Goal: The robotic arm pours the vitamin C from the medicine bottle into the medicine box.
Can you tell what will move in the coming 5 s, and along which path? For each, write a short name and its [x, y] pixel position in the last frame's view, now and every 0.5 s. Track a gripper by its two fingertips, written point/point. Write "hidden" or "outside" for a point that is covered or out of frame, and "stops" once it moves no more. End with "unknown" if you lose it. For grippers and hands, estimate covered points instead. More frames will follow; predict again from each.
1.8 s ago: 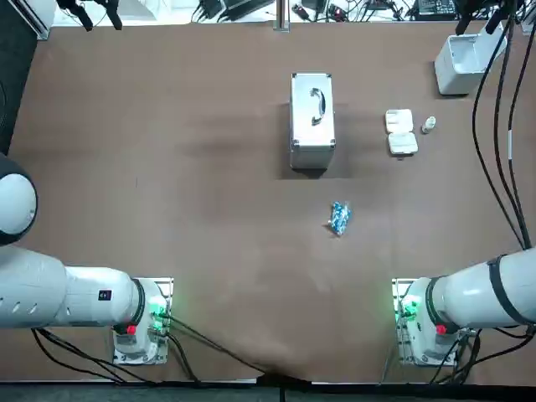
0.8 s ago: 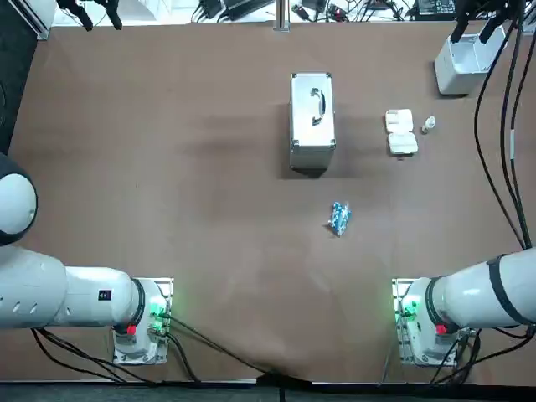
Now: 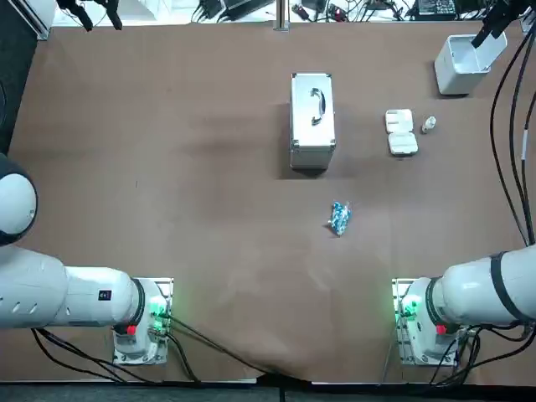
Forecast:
right gripper: [474, 46]/[495, 37] [476, 61]/[490, 47] [477, 70]/[486, 52] [470, 87]/[475, 68] [468, 110]/[470, 90] [456, 125]/[459, 104] [446, 135]/[450, 113] [446, 137]/[451, 115] [447, 137]/[451, 115] [443, 137]/[446, 116] [439, 137]/[443, 117]

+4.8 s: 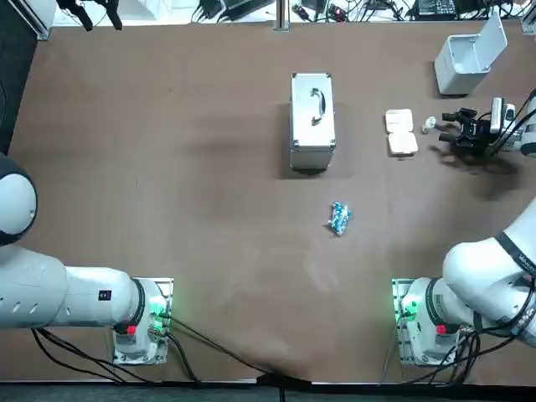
right gripper: [440, 137]/[443, 117] [439, 137]/[442, 116] [436, 141]/[439, 119] [432, 136]/[435, 116] [430, 134]/[433, 114] [430, 129]/[433, 110] [427, 129]/[430, 110] [424, 129]/[428, 111] [423, 128]/[428, 112] [423, 126]/[427, 113] [426, 124]/[429, 110]

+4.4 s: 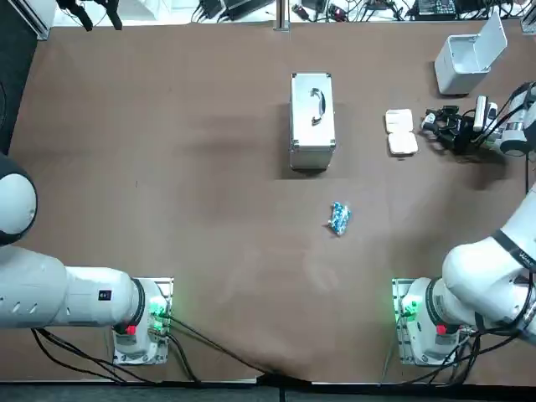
small white medicine bottle: [428, 123] [430, 120] [433, 116] [436, 107] [433, 99] [430, 94] [425, 92] [424, 94] [425, 92] [424, 90] hidden
right gripper: [423, 126]/[427, 113] [426, 124]/[429, 111] [428, 122]/[430, 108] [431, 113]/[433, 100] [427, 106]/[430, 93] [424, 102]/[428, 88] [419, 103]/[422, 87] stops

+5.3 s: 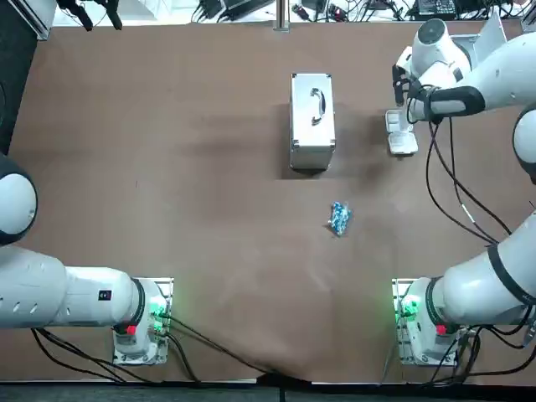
small white medicine bottle: hidden hidden hidden hidden hidden [423, 106] [424, 106] [428, 107] [436, 110] [443, 113] [442, 118]
right gripper: [417, 110]/[417, 95] [415, 111]/[415, 96] [410, 112]/[410, 97] [410, 112]/[410, 97] [415, 113]/[415, 98] [418, 115]/[418, 100] [420, 116]/[420, 101] [424, 117]/[425, 102] [431, 119]/[433, 104] [438, 120]/[440, 106] [437, 124]/[439, 110]

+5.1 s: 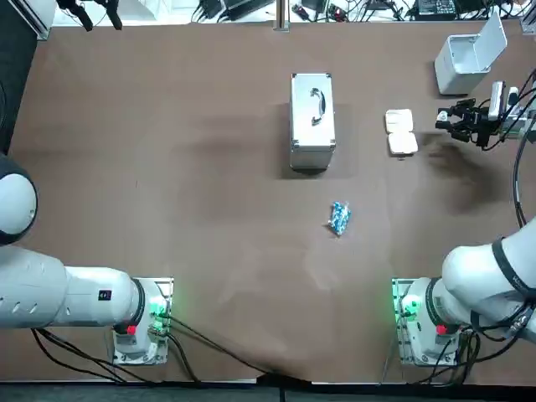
small white medicine bottle: [441, 119] [439, 124] [437, 126] [435, 128] stops
right gripper: [436, 125]/[439, 111] [433, 130]/[437, 116] [432, 130]/[436, 115] [435, 127]/[439, 110] [438, 124]/[442, 104] [446, 106]/[449, 90] [448, 91]/[454, 79] [440, 81]/[452, 73] [436, 70]/[455, 65] [445, 56]/[469, 53] [454, 44]/[481, 42]

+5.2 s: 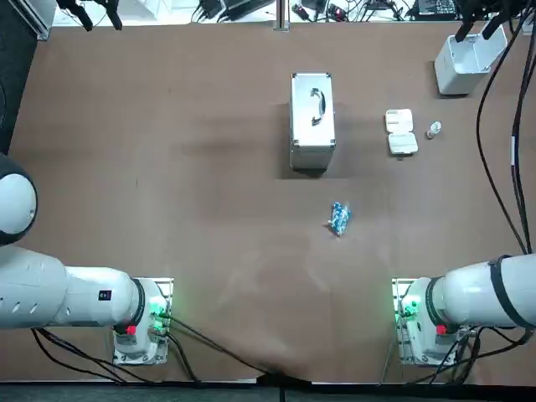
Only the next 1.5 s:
right gripper: [457, 40]/[485, 38] [464, 38]/[494, 36] [463, 32]/[493, 30] [461, 30]/[491, 28]

